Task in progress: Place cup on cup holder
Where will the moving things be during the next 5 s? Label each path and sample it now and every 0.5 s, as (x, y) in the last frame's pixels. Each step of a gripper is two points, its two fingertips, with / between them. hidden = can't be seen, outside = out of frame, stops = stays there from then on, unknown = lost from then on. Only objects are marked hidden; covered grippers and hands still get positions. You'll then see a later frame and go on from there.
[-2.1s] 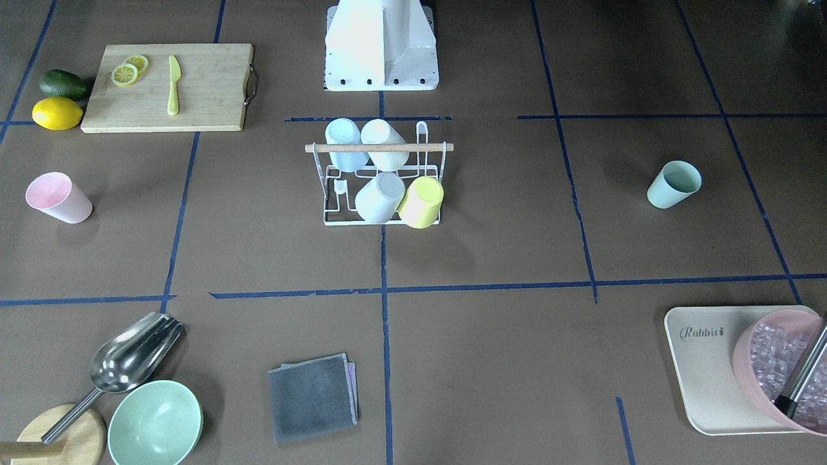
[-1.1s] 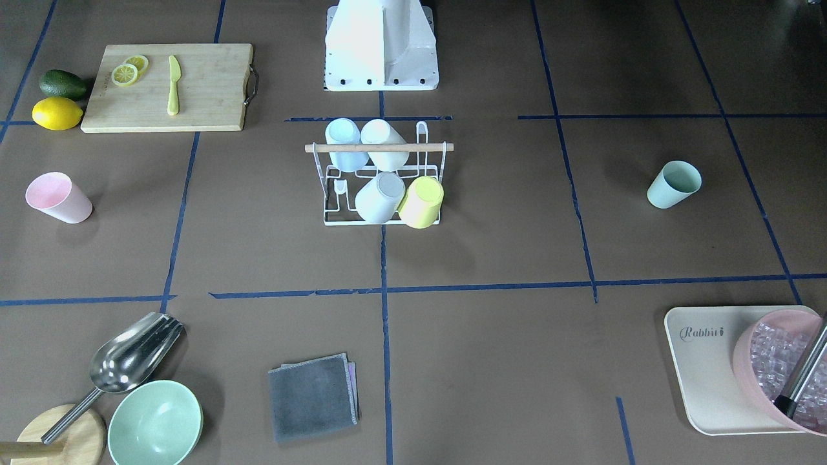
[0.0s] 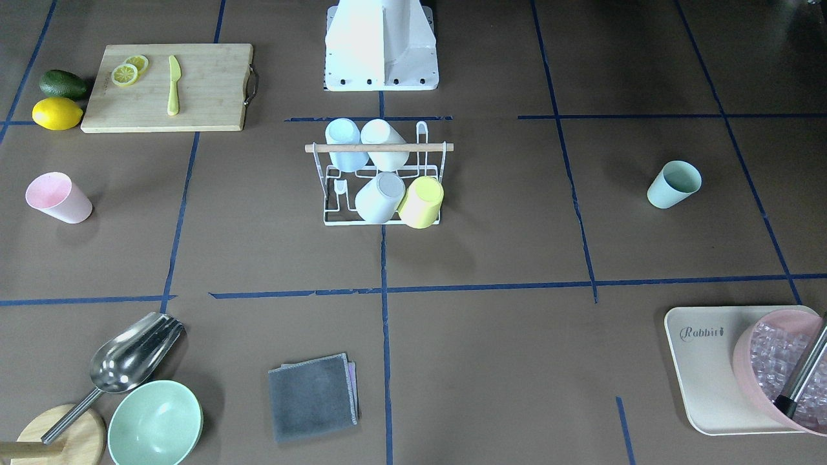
robot's left gripper: outside outside outside/(809, 154) (813, 154)/(754, 153) (756, 157)/(698, 150) (715, 181)/(661, 172) (706, 200)/(656, 188) (694, 202)/(647, 192) (691, 208)/(645, 201) (684, 210)/(639, 203) (680, 207)/(638, 196)
robot's right gripper: outside outside outside outside (0, 213)/outside (73, 204)/(16, 227) (87, 197)/(38, 225) (89, 192)/(51, 227) (89, 195)/(54, 232) (84, 192)/(49, 227) (81, 193)/(45, 228)

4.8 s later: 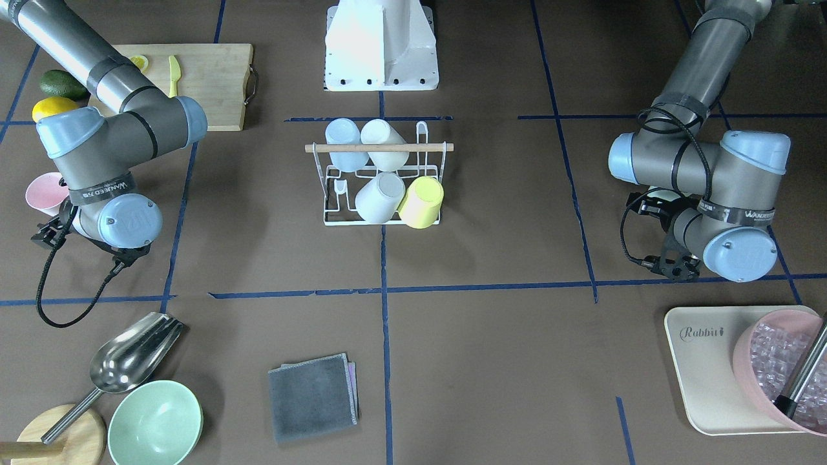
mint green cup: (673, 185) hidden hidden hidden hidden hidden hidden (684, 181) (671, 195) (656, 211) (639, 225)
robot's left gripper: (679, 208)/(636, 198) (682, 206)/(642, 195) (689, 203)/(649, 193) (695, 194)/(654, 186) (696, 190)/(655, 183) (696, 187)/(655, 179) (693, 183)/(658, 176) (698, 180)/(666, 172) (701, 184)/(667, 171) (687, 210)/(652, 191) (656, 239)/(622, 213)
robot's right gripper: (82, 192)/(45, 227) (81, 195)/(44, 230) (76, 192)/(38, 225) (72, 187)/(33, 219) (70, 187)/(30, 218) (68, 186)/(29, 217) (69, 185)/(30, 217) (68, 186)/(33, 214) (74, 189)/(45, 213) (111, 210)/(85, 237) (181, 256)/(154, 284)

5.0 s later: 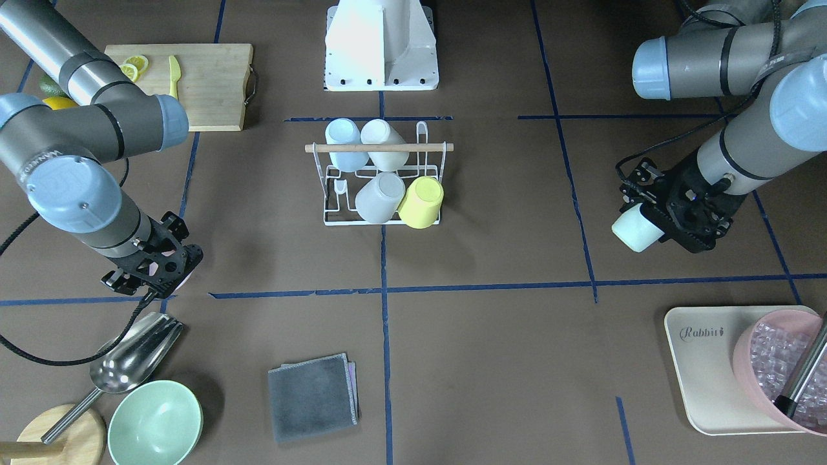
mint green cup: (642, 226) (585, 200) (527, 174) (497, 142) (477, 107) (457, 72) (444, 88) (434, 107) (431, 110) stops
robot's left gripper: (659, 238)/(624, 212) (605, 250)/(574, 216) (540, 217)/(516, 181) (488, 130)/(469, 102) (473, 84)/(453, 59) (457, 86)/(437, 61) (445, 127)/(423, 98) (433, 127)/(410, 98) (428, 129)/(406, 100) (429, 135)/(407, 107) (428, 136)/(406, 108)
robot's right gripper: (178, 254)/(152, 282) (232, 257)/(204, 292) (343, 186)/(323, 224) (362, 122)/(345, 160) (359, 143)/(339, 178) (366, 147)/(346, 181) (371, 157)/(351, 190) (373, 155)/(353, 188) (369, 157)/(350, 189) stops

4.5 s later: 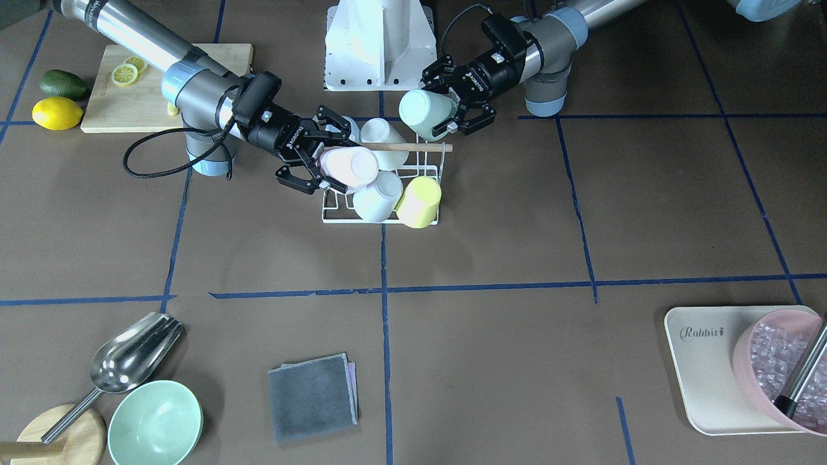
pink cup: (348, 167) (347, 169) (346, 172) (344, 176) (336, 186) stops
mint green cup: (428, 114) (427, 115) (427, 117) (426, 119) (425, 123) (425, 129) (425, 136) stops
robot's left gripper: (429, 135)/(407, 107) (428, 137)/(406, 109) (428, 140)/(406, 112) (428, 143)/(407, 115) (428, 144)/(407, 117) (435, 144)/(407, 108) (436, 132)/(407, 94) (452, 125)/(417, 85) (467, 155)/(426, 119) (513, 200)/(467, 162) (614, 219)/(559, 190)
robot's right gripper: (369, 157)/(349, 190) (367, 163)/(346, 195) (366, 166)/(345, 198) (366, 159)/(340, 199) (366, 153)/(339, 196) (378, 135)/(350, 183) (360, 159)/(327, 207) (269, 191)/(224, 233) (102, 196)/(54, 219) outside outside

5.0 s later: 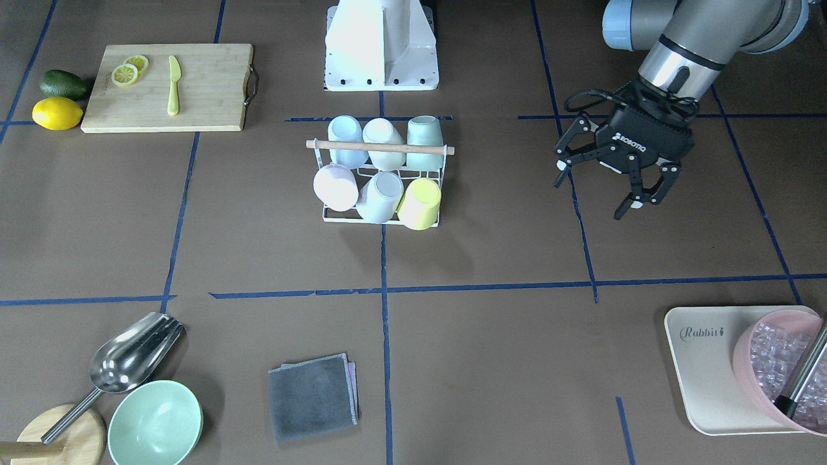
robot's left gripper: (609, 219)/(555, 189) (690, 209)/(633, 196) (755, 196)/(702, 194) outside/(787, 174) outside outside outside stops

